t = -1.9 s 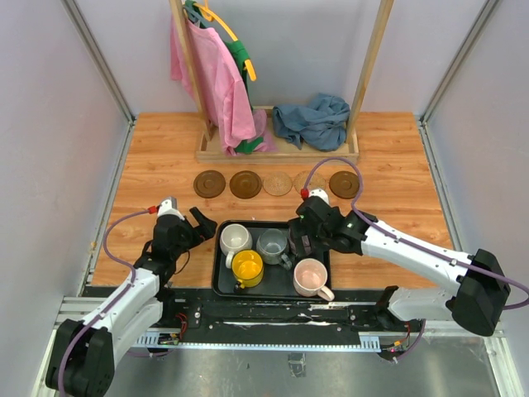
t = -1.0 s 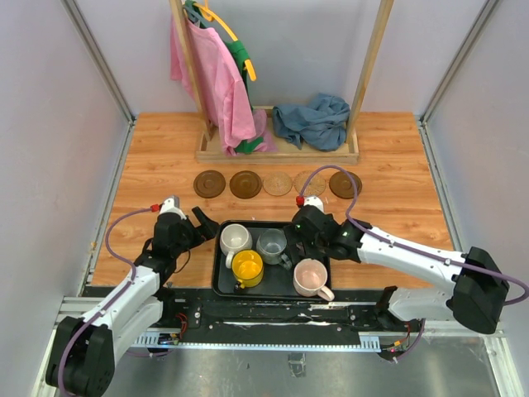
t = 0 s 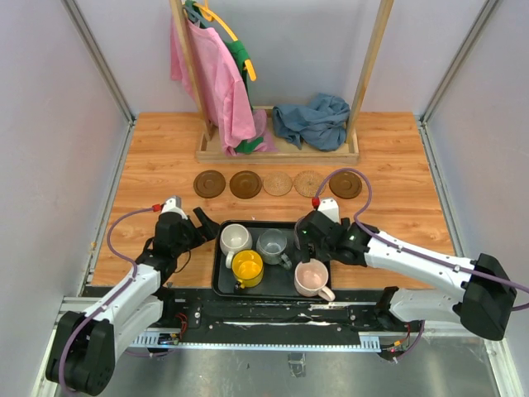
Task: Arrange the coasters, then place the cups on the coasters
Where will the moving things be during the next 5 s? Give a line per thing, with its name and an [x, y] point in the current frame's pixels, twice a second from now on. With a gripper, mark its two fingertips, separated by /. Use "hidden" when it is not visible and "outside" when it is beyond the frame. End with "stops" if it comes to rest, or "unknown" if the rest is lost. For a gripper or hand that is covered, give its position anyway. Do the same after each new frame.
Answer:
purple mug: [309, 233] [310, 233] [312, 232] [311, 233] [310, 234] [309, 234] [311, 231] [322, 213] [342, 184] [351, 172] [350, 172]
robot's left gripper: [197, 234]/[218, 225] [197, 234]/[219, 225] [198, 234]/[219, 225] [198, 234]/[219, 225] [197, 234]/[219, 225] [197, 234]/[218, 225] [196, 234]/[217, 225] [194, 227]/[216, 217] [194, 223]/[216, 214] stops
robot's right gripper: [306, 253]/[336, 248] [308, 252]/[338, 247] [317, 251]/[347, 247] [306, 251]/[326, 245] [306, 250]/[322, 246] [311, 249]/[315, 248] [311, 249]/[315, 248] [324, 230]/[329, 229] [348, 195]/[352, 195] [348, 186]/[352, 186] [347, 187]/[351, 186]

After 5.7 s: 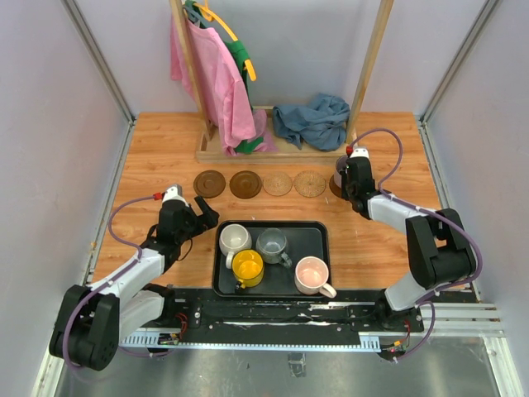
robot's right gripper: [346, 188]/[350, 187] [346, 188]/[350, 188] [347, 192]/[351, 192] [347, 192]/[350, 193] [344, 192]/[352, 192] [341, 192]/[357, 194] [329, 203]/[353, 201] [313, 262]/[335, 251] [317, 294]/[337, 280] [317, 298]/[337, 286] [316, 295]/[331, 286]

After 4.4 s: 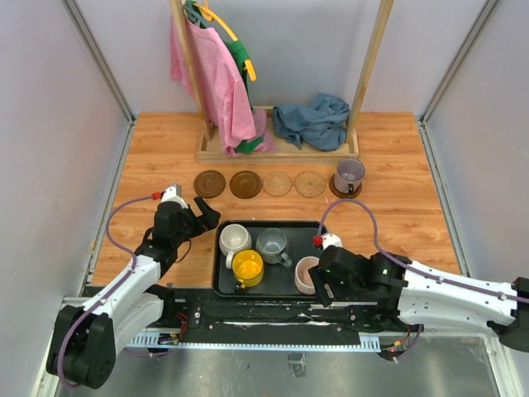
pink mug: [312, 276] [312, 275] [311, 272] [312, 269] [313, 265] [320, 241] [321, 206] [314, 180] [311, 171] stops
robot's right gripper: [318, 297]/[338, 285] [315, 295]/[332, 285] [319, 293]/[327, 288] [320, 292]/[325, 290] [324, 288]/[328, 286] [330, 262]/[334, 261] [329, 230]/[333, 229] [312, 198]/[316, 198] [309, 190]/[313, 190] stops

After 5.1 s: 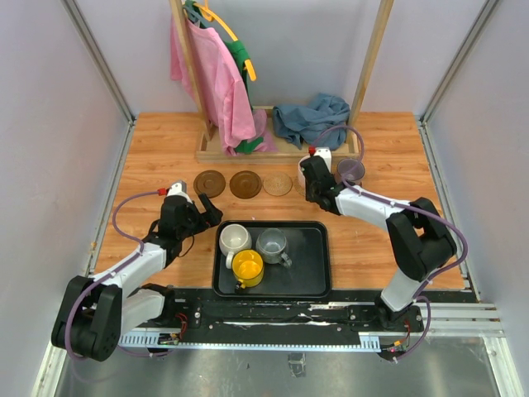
robot's right gripper: [312, 191]/[316, 191] [312, 193]/[316, 193] [310, 193]/[317, 193] [303, 195]/[323, 195] [295, 195]/[320, 192] [290, 250]/[310, 238] [282, 266]/[299, 252] [280, 267]/[292, 256] [278, 266]/[289, 257] [281, 265]/[287, 260] [285, 262]/[289, 259]

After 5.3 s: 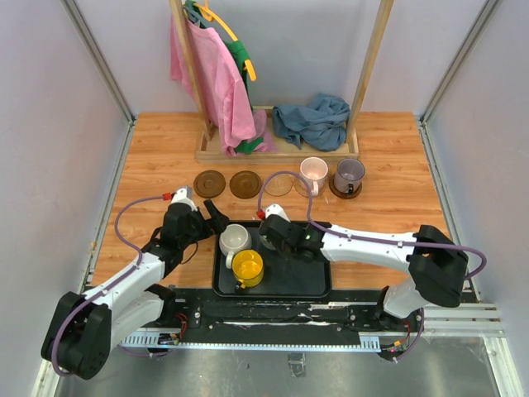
robot's right gripper: [285, 252]/[289, 249] [271, 209]/[275, 208] [271, 195]/[276, 194] [280, 193]/[285, 192] [277, 195]/[281, 194] [277, 196]/[281, 196] [276, 196]/[281, 196] [276, 198]/[280, 197] [269, 196]/[285, 195] [273, 202]/[289, 201] [273, 201]/[289, 200]

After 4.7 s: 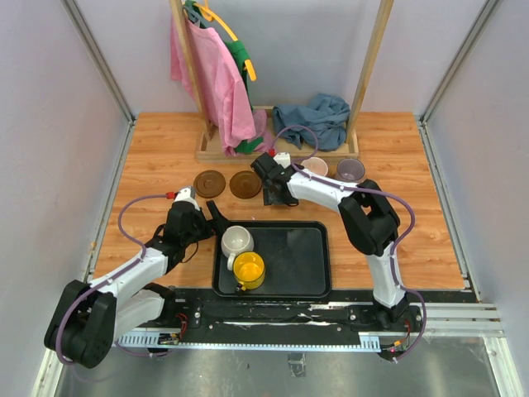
robot's left gripper: [204, 226]/[227, 220] [203, 227]/[227, 220] [203, 227]/[227, 220] [202, 223]/[225, 217] [201, 222]/[224, 216] [215, 237]/[238, 234] [218, 248]/[242, 246] [219, 254]/[243, 251] [222, 260]/[238, 258] [227, 257]/[234, 257] [228, 255]/[232, 255]
robot's right gripper: [273, 202]/[289, 201] [273, 201]/[289, 201] [275, 202]/[291, 202] [271, 201]/[291, 199] [279, 211]/[301, 207] [289, 212]/[313, 209] stops

